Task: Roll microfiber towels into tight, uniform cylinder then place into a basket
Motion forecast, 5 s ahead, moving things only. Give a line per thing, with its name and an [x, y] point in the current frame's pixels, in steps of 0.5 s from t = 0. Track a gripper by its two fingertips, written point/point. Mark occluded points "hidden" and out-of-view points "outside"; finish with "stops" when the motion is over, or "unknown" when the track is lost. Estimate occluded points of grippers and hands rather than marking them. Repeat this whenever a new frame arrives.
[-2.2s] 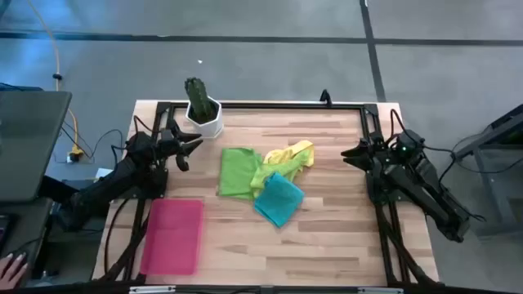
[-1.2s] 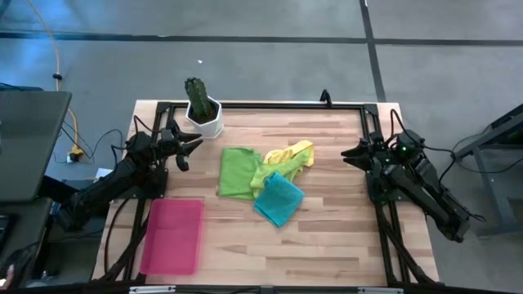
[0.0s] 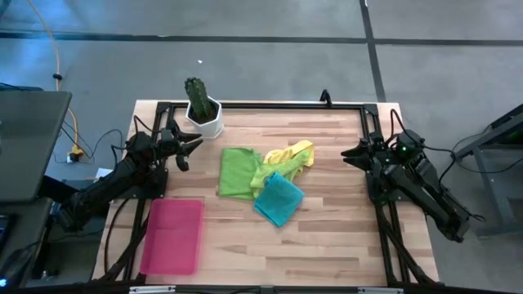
robot's left gripper: [202, 136]/[204, 141] [202, 136]/[204, 141] [202, 136]/[204, 141] [202, 136]/[204, 141] [202, 136]/[204, 141] [203, 137]/[204, 141] [202, 136]/[203, 139] [202, 135]/[203, 138] [201, 134]/[202, 137] [186, 131]/[186, 136] [198, 135]/[197, 140]
robot's right gripper: [342, 159]/[340, 154] [342, 159]/[340, 154] [342, 159]/[340, 154] [342, 159]/[340, 154] [342, 159]/[340, 154] [342, 159]/[340, 154] [341, 151]/[341, 144] [344, 134]/[348, 129] [349, 125]/[353, 121] [351, 113]/[353, 108] [331, 120]/[333, 113]

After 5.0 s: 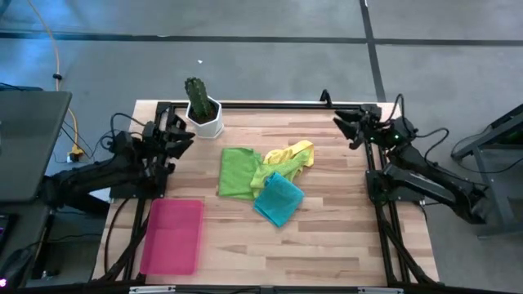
teal towel: [279, 199] [279, 199] [279, 199] [279, 199] [279, 199] [279, 199] [281, 196] [289, 183] [297, 171] stops
green towel: [239, 173] [239, 173] [239, 173] [239, 173] [239, 173] [229, 172] [216, 171] stops
lime green towel: [278, 172] [278, 172] [278, 172] [278, 172] [278, 172] [277, 172] [281, 170] [296, 160] [311, 151] stops
yellow towel: [291, 156] [291, 156] [291, 156] [291, 156] [291, 156] [290, 156] [293, 155] [313, 150] [334, 147] stops
robot's left gripper: [198, 135]/[197, 140] [223, 156]/[220, 161] [241, 165]/[241, 170] [249, 173]/[251, 178] [246, 181]/[247, 185] [233, 181]/[235, 185] [217, 178]/[219, 182] [236, 173]/[238, 177] [244, 176]/[245, 181] stops
robot's right gripper: [331, 120]/[333, 113] [318, 137]/[318, 128] [306, 148]/[307, 139] [293, 154]/[295, 144] [283, 157]/[285, 149] [277, 162]/[280, 154] [284, 166]/[286, 158] [305, 159]/[310, 152] [325, 145]/[332, 138] [292, 161]/[295, 153] [286, 189]/[285, 179]

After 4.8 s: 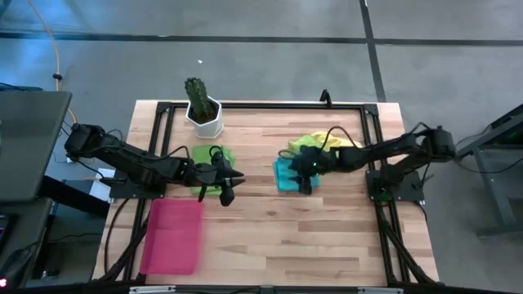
teal towel: [297, 171] [297, 171] [296, 170] [291, 172] [286, 176] [280, 187] [280, 194] [272, 197] [269, 197] [270, 197] [273, 177]
robot's left gripper: [244, 176]/[245, 180] [244, 177]/[245, 181] [244, 177]/[245, 182] [245, 177]/[246, 182] [254, 171]/[254, 178] [256, 171]/[256, 183] [257, 171]/[257, 183] [260, 183]/[258, 194] [256, 196]/[254, 206] [255, 196]/[255, 197] [256, 173]/[256, 173]
robot's right gripper: [287, 180]/[287, 170] [281, 192]/[280, 183] [281, 191]/[281, 185] [280, 186]/[280, 186] [284, 177]/[284, 177] [283, 183]/[283, 183] [280, 187]/[280, 187] [262, 191]/[262, 191] [262, 190]/[262, 190] [262, 192]/[262, 192] [271, 161]/[271, 161]

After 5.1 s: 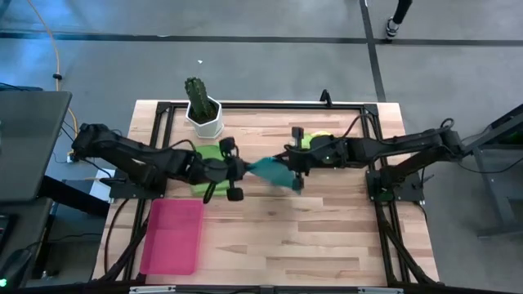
teal towel: [274, 172] [271, 152] [267, 131] [263, 125] [255, 173] [254, 186] [255, 193] [256, 198] stops
robot's left gripper: [254, 165]/[254, 165] [256, 146]/[256, 146] [249, 119]/[249, 119] [252, 128]/[252, 128] [252, 191]/[252, 191] [255, 215]/[255, 215] [252, 224]/[252, 224] [253, 228]/[253, 228] stops
robot's right gripper: [272, 156]/[272, 156] [272, 143]/[272, 143] [271, 118]/[271, 118] [269, 124]/[269, 124] [264, 183]/[264, 183] [267, 200]/[267, 198] [271, 210]/[270, 202] [275, 209]/[273, 200] [279, 212]/[277, 204] [285, 229]/[282, 220] [282, 227]/[278, 219]

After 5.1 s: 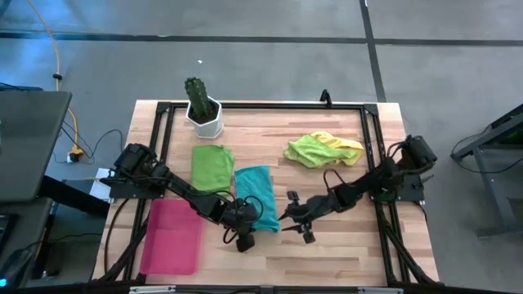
robot's left gripper: [255, 230]/[255, 231] [260, 228]/[260, 228] [259, 229]/[259, 229] [258, 232]/[258, 232] [257, 231]/[257, 231] [252, 232]/[252, 232] [249, 228]/[250, 229] [251, 224]/[253, 227] [254, 225]/[255, 229] [250, 219]/[251, 223] [252, 224]/[253, 229]
robot's right gripper: [280, 230]/[277, 221] [278, 228]/[276, 219] [277, 224]/[276, 221] [277, 221]/[277, 220] [276, 215]/[276, 215] [269, 220]/[269, 219] stops

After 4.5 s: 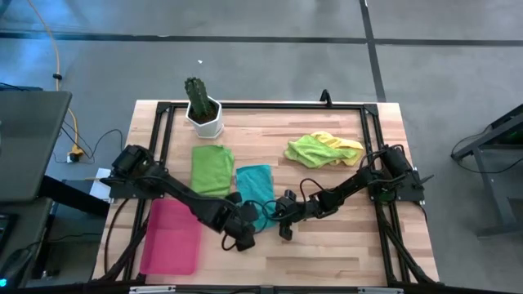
teal towel: [256, 197] [256, 197] [256, 197] [256, 198] [257, 199] [257, 200] [257, 200] [257, 201] [258, 204] [258, 207] [258, 210]
robot's left gripper: [252, 219]/[253, 223] [252, 225]/[253, 229] [246, 222]/[247, 230] [249, 225]/[250, 234] [248, 229]/[249, 237] [249, 229]/[250, 238] [249, 231]/[250, 239] [249, 230]/[249, 237] [247, 239]/[247, 240] [248, 247]/[248, 247] [247, 243]/[247, 243]
robot's right gripper: [270, 218]/[270, 218] [270, 219]/[271, 218] [270, 219]/[271, 218] [270, 219]/[270, 218] [276, 223]/[274, 216] [277, 230]/[274, 223] [276, 227]/[274, 220] [275, 225]/[275, 223] [276, 230]/[276, 230] [276, 238]/[276, 238] [274, 233]/[274, 233]

